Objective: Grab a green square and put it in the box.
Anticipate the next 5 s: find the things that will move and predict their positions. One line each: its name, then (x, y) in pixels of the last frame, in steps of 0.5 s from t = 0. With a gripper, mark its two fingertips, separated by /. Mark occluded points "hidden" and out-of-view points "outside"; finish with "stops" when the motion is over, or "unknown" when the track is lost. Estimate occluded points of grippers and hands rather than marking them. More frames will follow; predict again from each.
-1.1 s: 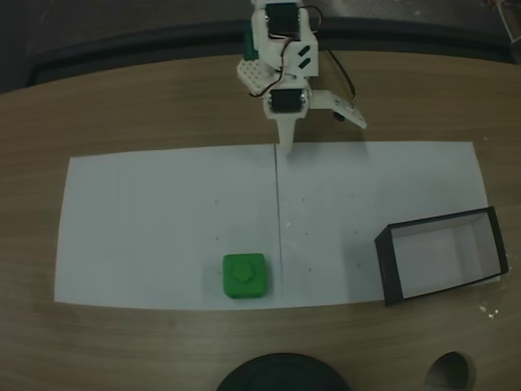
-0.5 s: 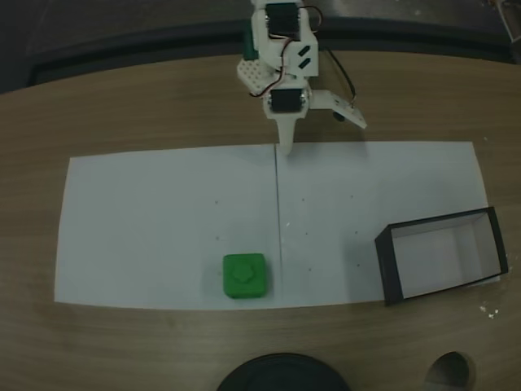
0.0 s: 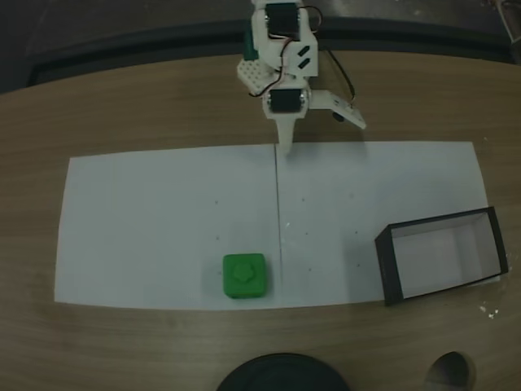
green block: (244, 275) (244, 275) (244, 275) (244, 275) (244, 275) (244, 275) (244, 275) (244, 275) (244, 275) (244, 275) (259, 270)
white robot gripper: (285, 154)/(285, 149) (285, 154)/(285, 149) (283, 154)/(283, 149) (215, 126)/(218, 122) (185, 37)/(190, 34) (161, 34)/(167, 31) (173, 19)/(180, 16) (186, 3)/(192, 2) (227, 168)/(231, 142) (256, 304)/(260, 257) (262, 312)/(264, 258)

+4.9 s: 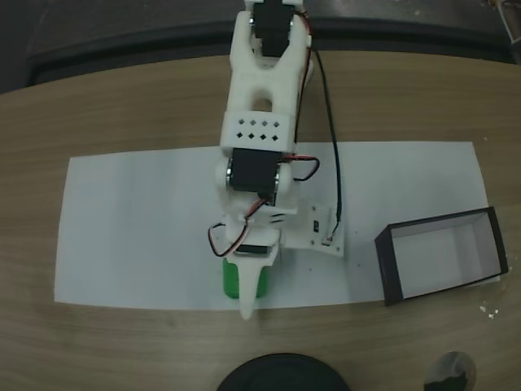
green block: (244, 275) (319, 250) (393, 224) (438, 221) (437, 252) (429, 253) stops
white robot gripper: (246, 319)/(251, 263) (328, 286)/(315, 236) (411, 253)/(379, 210) (471, 241)/(424, 202) (499, 263)/(439, 222) (505, 273)/(439, 231) outside outside outside outside (313, 172)/(312, 165)

